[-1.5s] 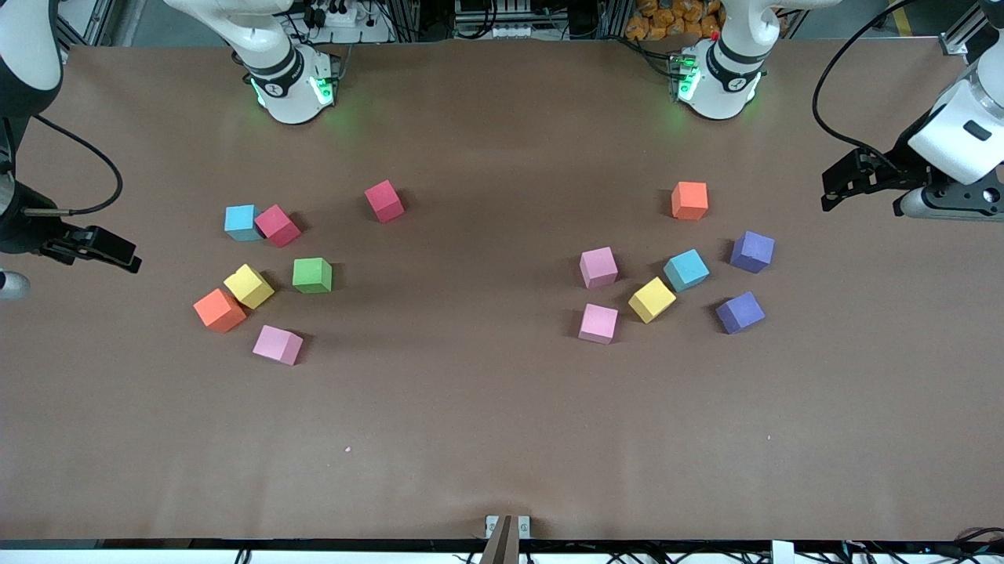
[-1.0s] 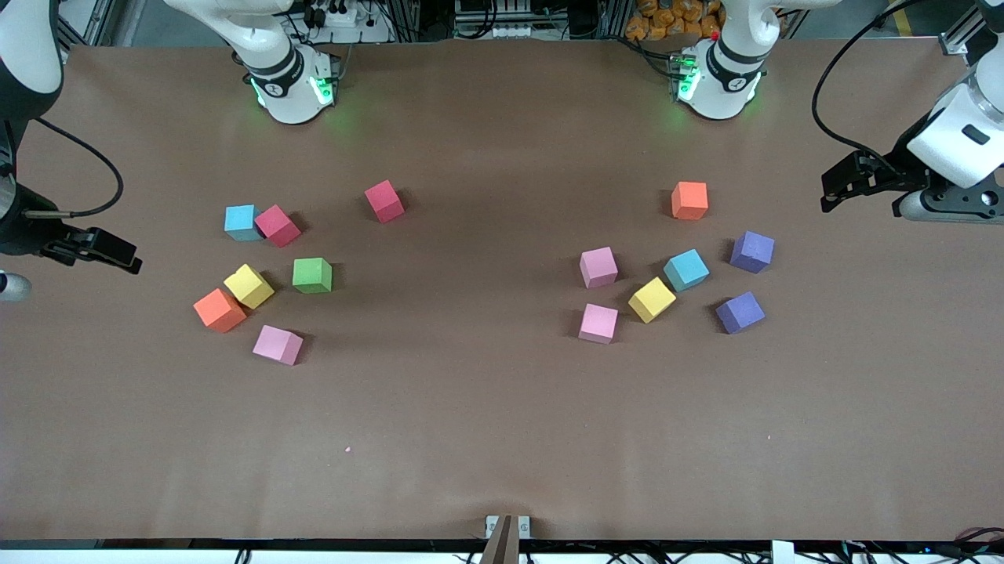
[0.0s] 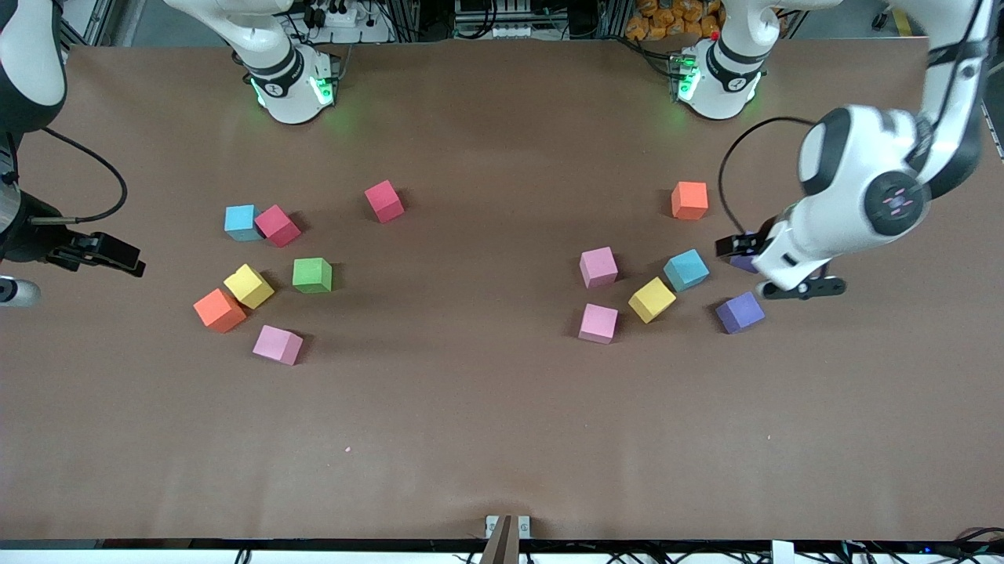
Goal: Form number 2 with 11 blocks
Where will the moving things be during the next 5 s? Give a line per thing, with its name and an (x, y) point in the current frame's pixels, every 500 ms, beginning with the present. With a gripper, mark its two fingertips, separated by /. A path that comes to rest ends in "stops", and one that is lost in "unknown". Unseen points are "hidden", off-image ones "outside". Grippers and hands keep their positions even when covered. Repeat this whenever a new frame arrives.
light blue cube: (686, 269) (686, 269) (686, 269) (686, 269) (686, 269) (683, 273) (653, 269) (595, 263) hidden hidden hidden
robot's left gripper: (726, 252)/(774, 249) (702, 275)/(742, 258) (681, 278)/(715, 257) (678, 277)/(710, 255) (672, 278)/(703, 257) (675, 281)/(694, 268) (645, 272)/(668, 259) (568, 256)/(591, 248) (489, 230)/(512, 225) (479, 225)/(502, 223) (474, 220)/(496, 220)
robot's right gripper: (81, 265)/(140, 271) (88, 271)/(146, 276) (91, 275)/(149, 280) (118, 293)/(173, 297) (196, 334)/(245, 333) (229, 338)/(271, 341) (249, 330)/(287, 340) (256, 332)/(293, 342) (269, 331)/(301, 344) (270, 336)/(300, 348) (270, 340)/(298, 351)

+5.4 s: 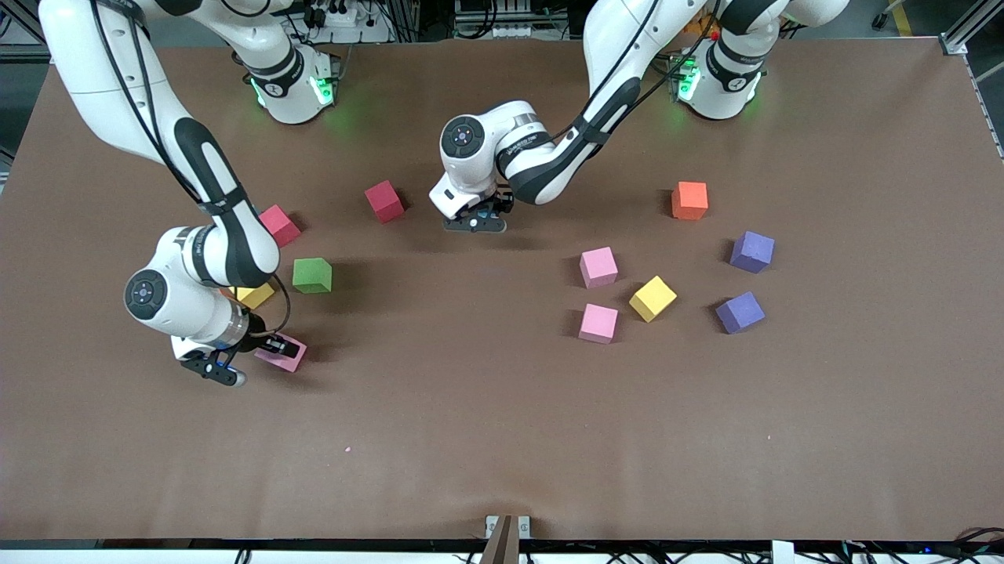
pink cube: (282, 352) (292, 346) (344, 329) (407, 284) (434, 235) (447, 208) (451, 205) stops
robot's left gripper: (472, 213)/(495, 213) (465, 211)/(501, 210) (480, 230)/(522, 221) (584, 290)/(623, 268) (604, 288)/(640, 267) (593, 281)/(626, 260) (591, 281)/(623, 260) (587, 277)/(624, 263) (577, 270)/(617, 261) (577, 268)/(617, 264) (570, 258)/(609, 258)
robot's right gripper: (272, 343)/(295, 352) (278, 339)/(303, 344) (333, 322)/(361, 321) (392, 280)/(419, 274) (426, 230)/(447, 214) (435, 214)/(443, 191) (443, 214)/(445, 191) (445, 219)/(447, 197) (449, 220)/(452, 198) (452, 222)/(455, 200) (445, 222)/(450, 187)

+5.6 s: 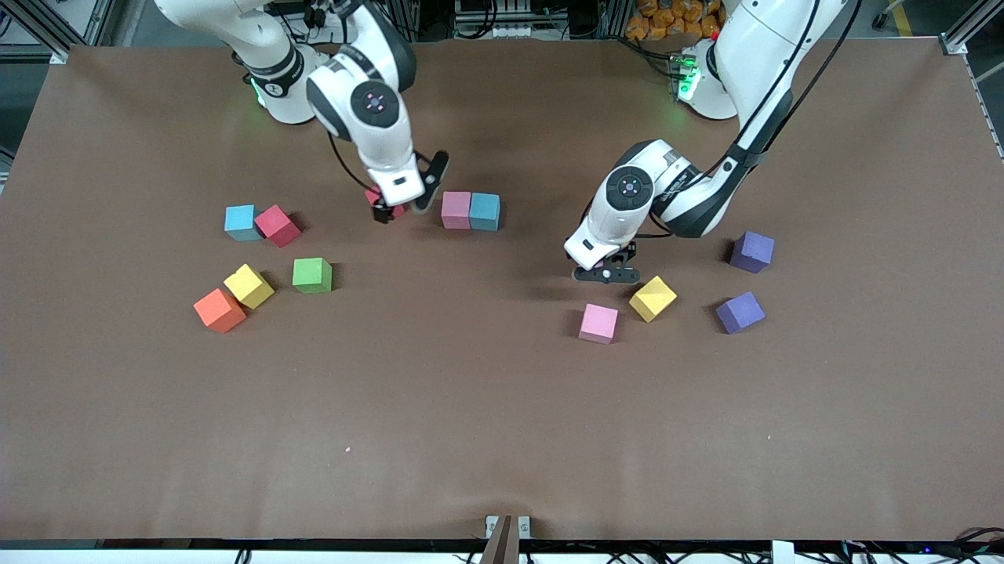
pink cube: hidden hidden (591, 271) (572, 259) (537, 236) (523, 223) (520, 222) (518, 225) (515, 222) stops
red cube: (384, 201) hidden (384, 201) (384, 201) (367, 210) (347, 229) (342, 248) (344, 254) (350, 254) stops
robot's left gripper: (580, 262)/(606, 263) (602, 275)/(626, 268) (581, 272)/(601, 257) (567, 268)/(577, 245) (527, 243)/(529, 220) (514, 227)/(512, 204) (517, 233)/(518, 211) (514, 236)/(516, 214) (510, 233)/(512, 212) stops
robot's right gripper: (389, 216)/(406, 181) (367, 207)/(399, 185) (364, 211)/(396, 190) (371, 214)/(400, 194) (367, 214)/(388, 201) (330, 246)/(352, 231) (334, 259)/(356, 243) (339, 262)/(361, 246) (346, 265)/(368, 248) stops

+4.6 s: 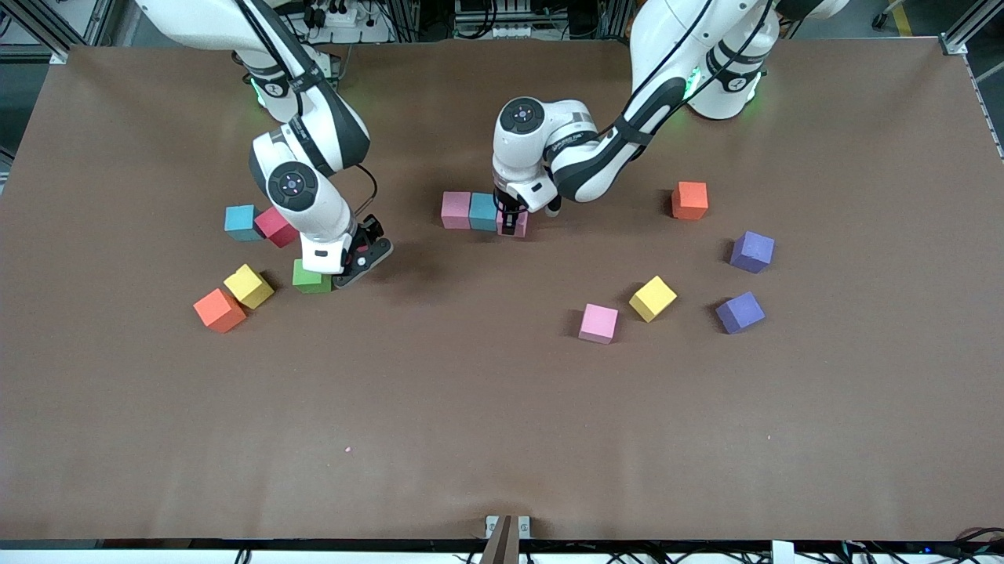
red cube: (353, 254) (353, 254) (374, 255) (409, 255) (438, 255) (462, 250) (486, 245) (502, 241) stops
robot's left gripper: (507, 230)/(509, 209) (505, 229)/(507, 204) (500, 230)/(504, 196) (504, 217)/(507, 181) (574, 267)/(567, 228) (659, 305)/(638, 267) (670, 307)/(646, 271) (673, 310)/(649, 275) (670, 310)/(646, 275) (668, 313)/(644, 280) (668, 317)/(644, 284)
robot's right gripper: (349, 264)/(370, 247) (348, 262)/(369, 246) (364, 268)/(385, 252) (396, 267)/(420, 255) (431, 258)/(457, 255) (488, 233)/(513, 237) (490, 247)/(515, 250) stops

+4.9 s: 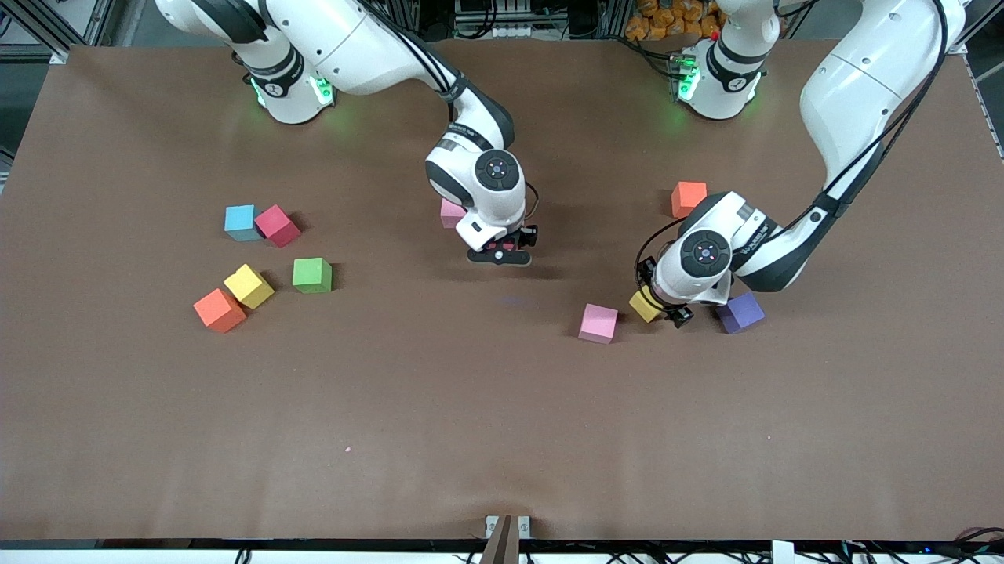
yellow cube: (653, 299) (653, 299) (654, 303) (652, 310) (620, 313) (585, 309) (559, 307) (540, 320) hidden hidden hidden
pink cube: (598, 323) (598, 323) (598, 323) (598, 323) (583, 326) stops
robot's left gripper: (668, 315)/(644, 283) (668, 317)/(644, 284) (668, 317)/(645, 285) (664, 318)/(648, 297) (631, 326)/(620, 303) (596, 324)/(588, 299) (561, 319)/(563, 295) (536, 330)/(549, 311) (520, 318)/(543, 309) (519, 297)/(544, 295) (501, 290)/(526, 292)
robot's right gripper: (493, 245)/(517, 246) (486, 246)/(522, 248) (487, 248)/(527, 250) (460, 243)/(503, 243) (369, 264)/(412, 257) (307, 275)/(349, 268) (282, 277)/(324, 269) (291, 278)/(330, 270) (303, 277)/(328, 271) stops

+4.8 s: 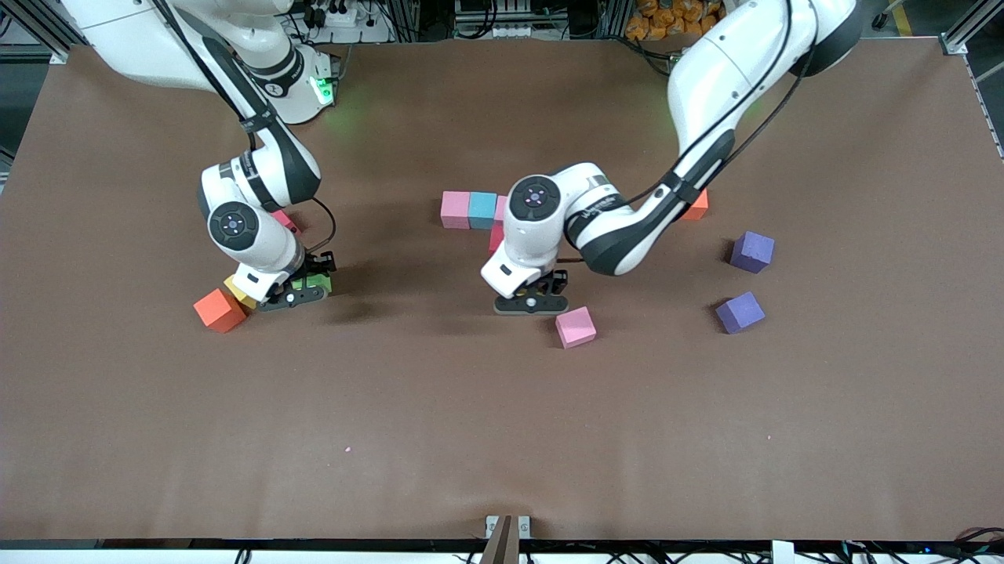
green cube: (311, 279) (310, 279) (309, 279) (309, 279) (309, 279) (309, 279) (309, 279) (314, 280) (350, 285) (386, 291) (416, 289)
robot's left gripper: (515, 297)/(540, 297) (494, 284)/(518, 288) (490, 288)/(514, 293) (487, 286)/(510, 289) (483, 282)/(506, 284) (486, 286)/(509, 288) (484, 286)/(513, 288) (482, 296)/(525, 298) (545, 333)/(590, 324) (593, 353)/(636, 338) (645, 377)/(684, 354)
robot's right gripper: (300, 279)/(324, 273) (300, 278)/(324, 272) (298, 278)/(323, 273) (298, 278)/(323, 273) (298, 278)/(323, 273) (299, 278)/(324, 273) (299, 278)/(324, 273) (299, 277)/(324, 273) (327, 282)/(352, 273) (368, 302)/(383, 280) (428, 297)/(436, 274)

